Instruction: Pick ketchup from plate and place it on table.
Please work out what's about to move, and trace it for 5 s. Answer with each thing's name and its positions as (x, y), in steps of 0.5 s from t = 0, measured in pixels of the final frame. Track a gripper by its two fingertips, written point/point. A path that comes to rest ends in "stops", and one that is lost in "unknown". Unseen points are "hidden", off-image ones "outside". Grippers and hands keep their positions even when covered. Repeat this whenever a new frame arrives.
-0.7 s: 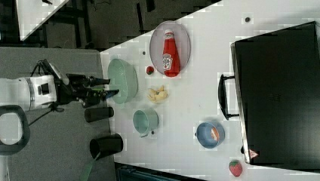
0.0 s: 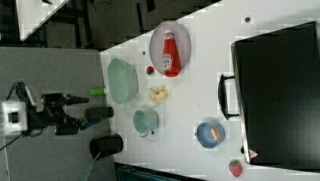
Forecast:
red ketchup bottle: (170, 55) (170, 55) (170, 55) (170, 55) (167, 53) (165, 51) (152, 50) (139, 58) (135, 74) (155, 82) (174, 90)
black robot gripper: (90, 99)/(98, 121) (116, 87)/(123, 102) (143, 75)/(149, 83) (166, 64)/(171, 66) (169, 62)/(174, 63) (171, 60)/(176, 61) (161, 61)/(166, 62) (148, 72)/(153, 72) (143, 95)/(150, 94) (160, 100)/(166, 100) (177, 106)/(183, 107)

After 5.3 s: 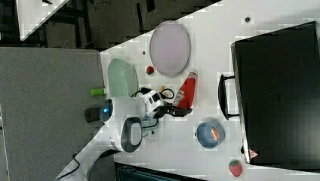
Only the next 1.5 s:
red ketchup bottle: (186, 95) (188, 95) (191, 96) (194, 96)
black robot gripper: (186, 109)/(193, 111) (158, 104)/(167, 110) (130, 99)/(142, 110) (106, 95)/(119, 110)

